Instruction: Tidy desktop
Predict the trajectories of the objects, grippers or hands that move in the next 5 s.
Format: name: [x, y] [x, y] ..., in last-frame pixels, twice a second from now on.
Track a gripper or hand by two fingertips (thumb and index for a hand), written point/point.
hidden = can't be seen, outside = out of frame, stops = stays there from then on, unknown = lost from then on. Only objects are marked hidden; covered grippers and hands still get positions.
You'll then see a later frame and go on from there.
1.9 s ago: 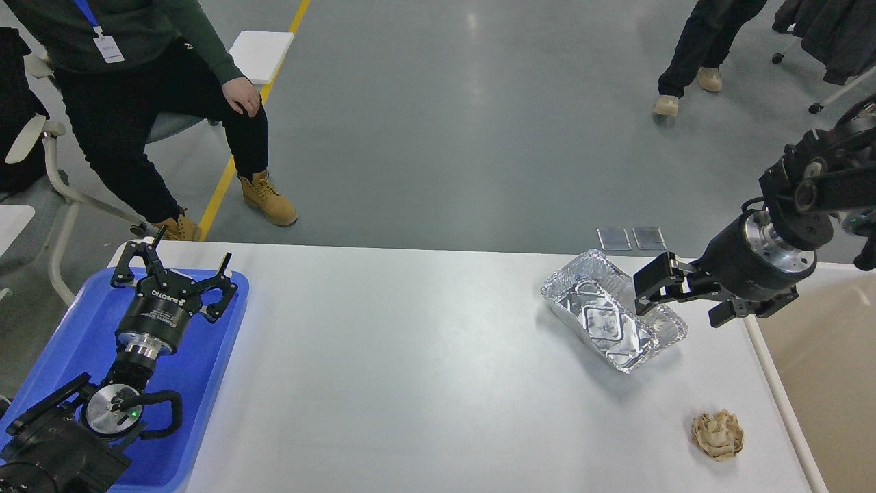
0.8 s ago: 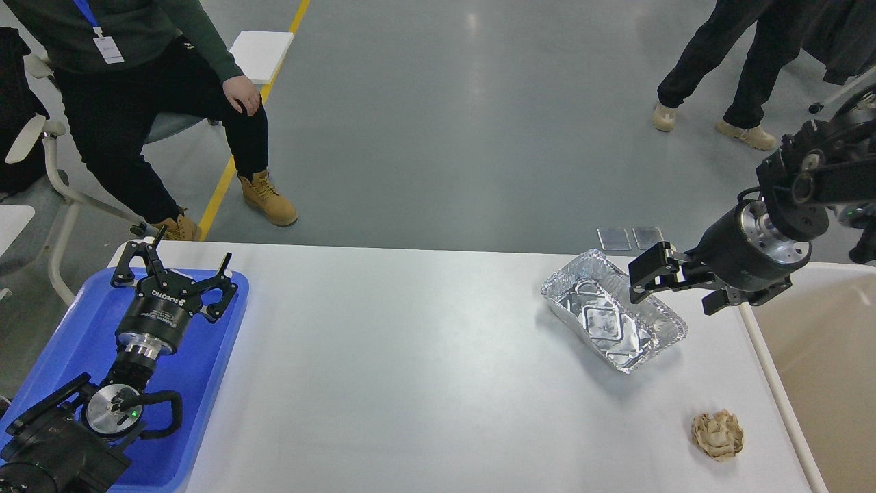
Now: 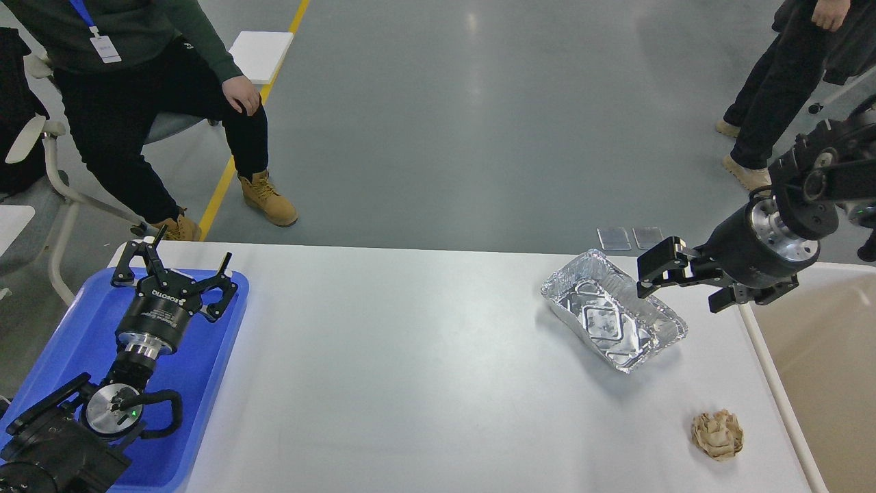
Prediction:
aluminum foil tray: [612, 311] [612, 311] [612, 311] [612, 311] [612, 311] [612, 311] [613, 312] [614, 314] [619, 318] [624, 295] [628, 269]
human hand on the right: [813, 21]/[823, 27] [834, 40]/[843, 48] [845, 51]/[854, 59] outside outside outside outside outside [807, 4]/[817, 13] [794, 13]/[804, 21] [783, 21]/[794, 30]
robot's right gripper: [633, 277]/[696, 291] [629, 282]/[690, 295] [610, 283]/[667, 304] [638, 279]/[685, 314] [656, 311]/[699, 348] [641, 325]/[682, 360] [655, 332]/[691, 363] [661, 335]/[680, 349] [660, 344]/[666, 348] [653, 349]/[653, 349] [673, 299]/[673, 299]

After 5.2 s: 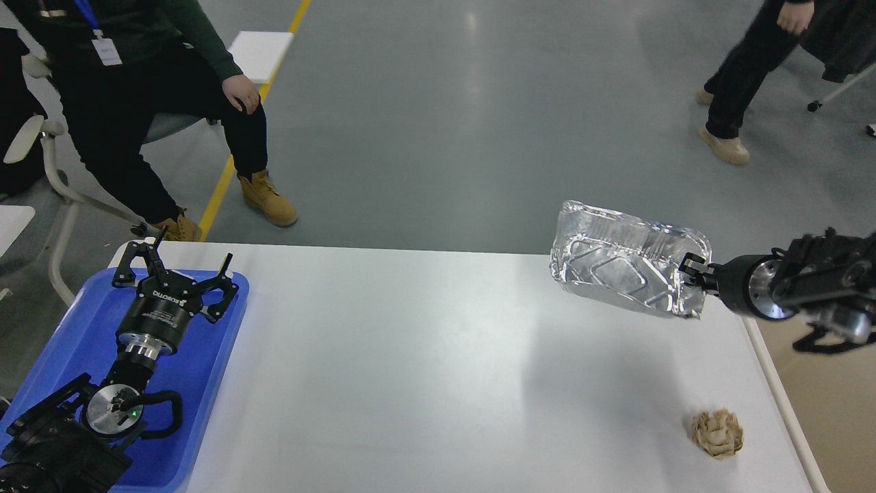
aluminum foil tray: [630, 260] [653, 192] [686, 172] [789, 191] [863, 252] [869, 309] [856, 343] [846, 370] hidden hidden hidden
human hand on the right: [779, 25]/[790, 33] [829, 4]/[839, 11] outside outside outside outside outside outside outside outside outside
robot's right gripper: [687, 272]/[687, 272] [718, 193]/[718, 193] [737, 165]/[737, 165] [846, 188]/[846, 188] outside outside outside outside outside outside [874, 169]/outside

